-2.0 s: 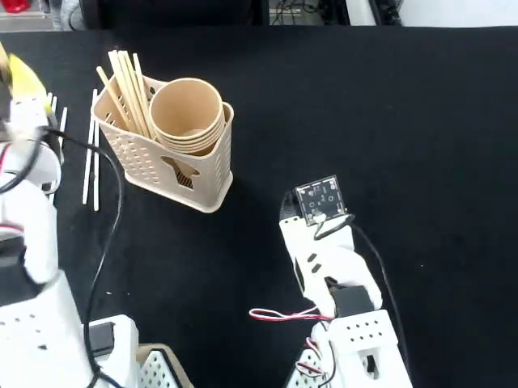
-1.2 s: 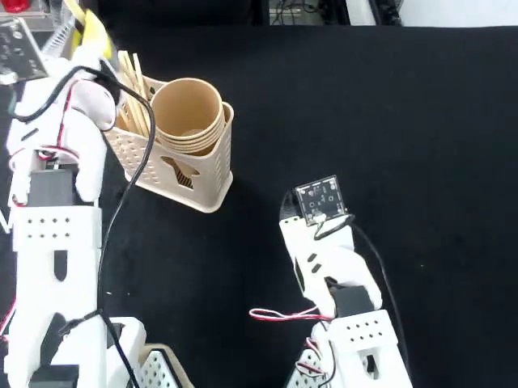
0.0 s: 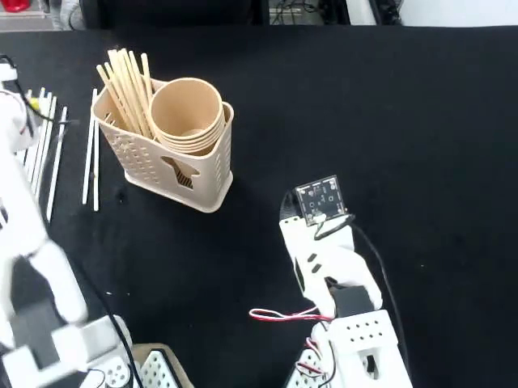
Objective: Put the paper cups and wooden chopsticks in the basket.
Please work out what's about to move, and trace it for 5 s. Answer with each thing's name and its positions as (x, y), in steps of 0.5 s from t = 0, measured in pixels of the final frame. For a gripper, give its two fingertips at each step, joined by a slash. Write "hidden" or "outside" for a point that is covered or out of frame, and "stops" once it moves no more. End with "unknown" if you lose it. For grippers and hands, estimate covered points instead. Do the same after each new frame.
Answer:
wooden chopstick: (44, 154) (44, 154) (45, 154) hidden (37, 150) hidden hidden hidden (47, 97) (89, 55) (98, 42)
left gripper: (36, 105)/(10, 105) (49, 129)/(27, 129) (63, 136)/(42, 136) (53, 137)/(46, 137) (39, 133)/(32, 133) outside outside outside (22, 48)/(12, 55) (72, 16)/(62, 21) (74, 0)/(63, 0)

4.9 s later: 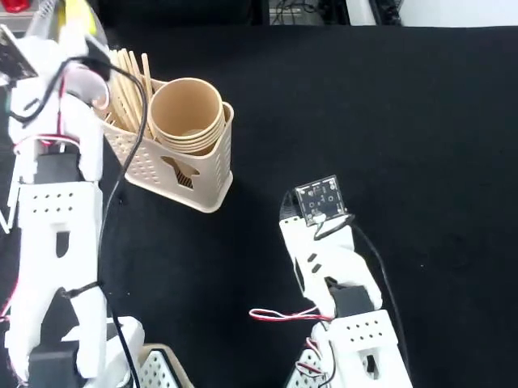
wooden chopstick: (96, 40) (109, 47) (117, 61) (123, 77) (128, 93) (132, 103) stops
wooden chopstick: hidden (32, 143) (32, 143) (32, 143) (32, 143) (32, 143) (32, 143) (32, 143) (33, 143) (27, 145) (15, 152)
left gripper: (71, 0)/(60, 0) (87, 0)/(77, 0) (141, 20)/(89, 23) outside outside outside (21, 135)/(3, 135) (32, 134)/(10, 134) (46, 137)/(26, 137) (33, 141)/(23, 141) (17, 145)/(11, 145)

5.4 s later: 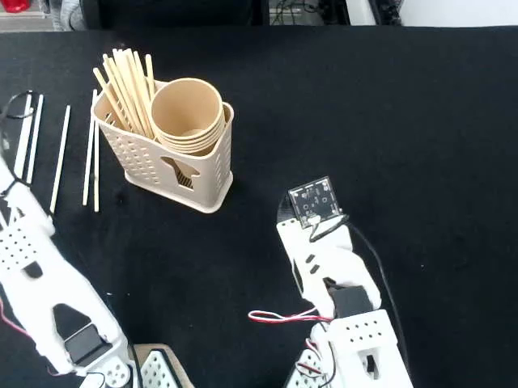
wooden chopstick: (3, 158) (10, 139) (16, 137) (53, 44) (91, 47) (114, 53) (132, 87) (135, 100) stops
left gripper: (4, 147)/(0, 147) (0, 117)/(0, 120) (0, 101)/(0, 108) (18, 0)/(7, 0) (66, 0)/(58, 7) (99, 14)/(91, 19) (133, 26)/(107, 33) (72, 43)/(25, 40) (12, 126)/(1, 124) (21, 145)/(7, 145) (28, 149)/(11, 149)

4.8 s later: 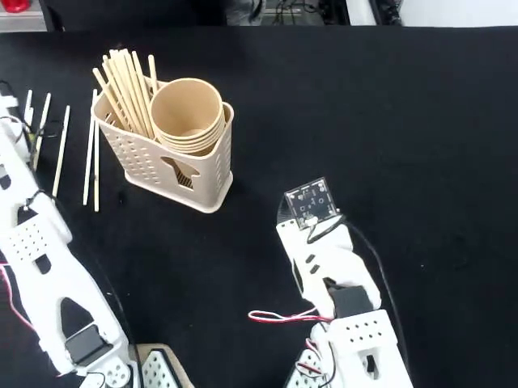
wooden chopstick: (20, 148) (11, 154) hidden hidden hidden hidden (44, 71) (88, 66) (127, 77) (138, 99) (138, 99)
wooden chopstick: (22, 167) (16, 168) hidden hidden hidden hidden (47, 81) (35, 127) (26, 162) stops
left gripper: (35, 145)/(13, 145) (17, 155)/(9, 155) outside outside outside outside (10, 35)/(0, 43) (70, 33)/(60, 40) (110, 35)/(66, 38) (63, 71)/(5, 70) (4, 133)/(0, 137)

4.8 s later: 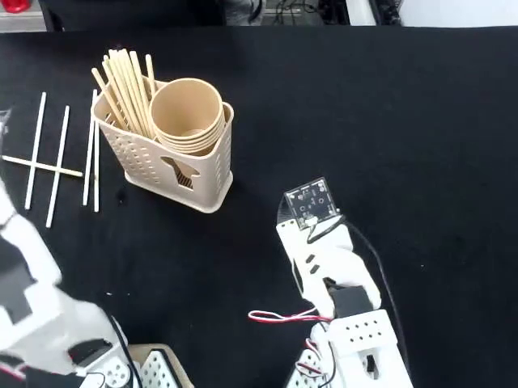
wooden chopstick: (26, 162) (26, 162) (26, 162) (24, 159) (15, 144) (5, 129) (23, 128) (28, 171) (26, 150) (56, 107) (87, 65)
left gripper: (4, 117)/(0, 117) (3, 150)/(0, 159) (2, 153)/(0, 163) (2, 157)/(0, 163) outside outside outside outside outside outside (61, 3)/(47, 10)

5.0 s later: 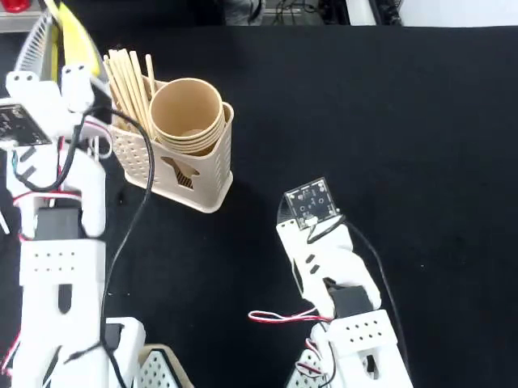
wooden chopstick: (87, 65) (103, 76) (119, 88) (132, 98) stops
wooden chopstick: hidden hidden hidden hidden (36, 150) (36, 150) (36, 150) (36, 150) (36, 150) (43, 152) (53, 154)
wooden chopstick: (0, 215) (0, 215) (0, 215) (0, 215) hidden hidden hidden hidden hidden (40, 161) (50, 162)
left gripper: (61, 3)/(47, 10) (75, 4)/(59, 12) (89, 4)/(71, 14) (100, 4)/(81, 16) outside outside outside outside (10, 161)/(7, 161) (50, 147)/(35, 147) (65, 150)/(45, 150)

